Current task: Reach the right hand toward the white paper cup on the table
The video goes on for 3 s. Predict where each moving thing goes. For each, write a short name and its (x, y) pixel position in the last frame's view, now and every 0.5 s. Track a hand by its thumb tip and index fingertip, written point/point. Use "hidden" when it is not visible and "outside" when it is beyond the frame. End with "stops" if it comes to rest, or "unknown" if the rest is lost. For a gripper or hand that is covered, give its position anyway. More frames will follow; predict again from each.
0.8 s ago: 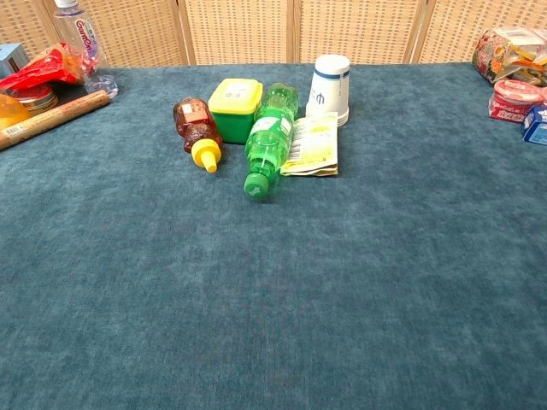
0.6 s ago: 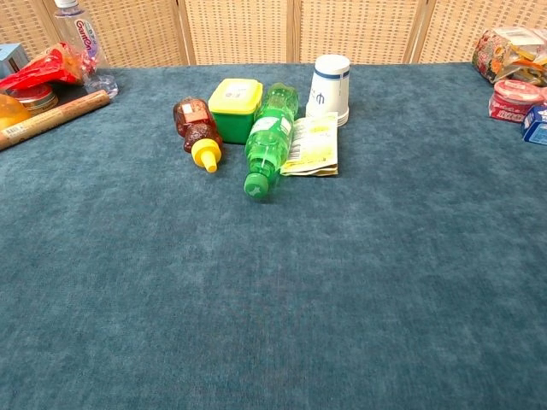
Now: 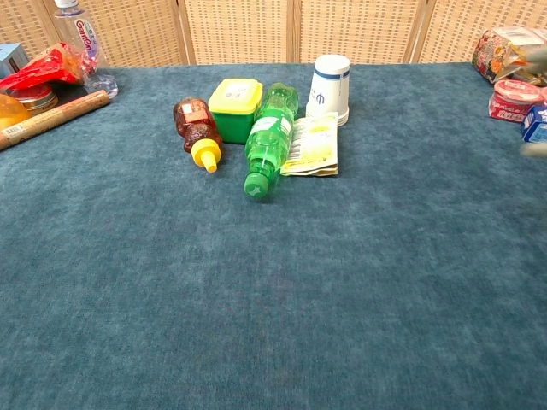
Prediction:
white paper cup: (329, 91) (329, 91) (329, 91) (329, 91) (329, 93) (330, 87) (333, 73)
yellow paper packets: (312, 145) (312, 145) (312, 145) (312, 145) (312, 147) (312, 156) (314, 164)
right robot hand: (522, 149)/(526, 56) (445, 128)/(457, 54) (385, 106)/(405, 44) (353, 101)/(377, 48) (324, 93)/(352, 52) (314, 75)/(342, 46) (319, 58)/(346, 32)

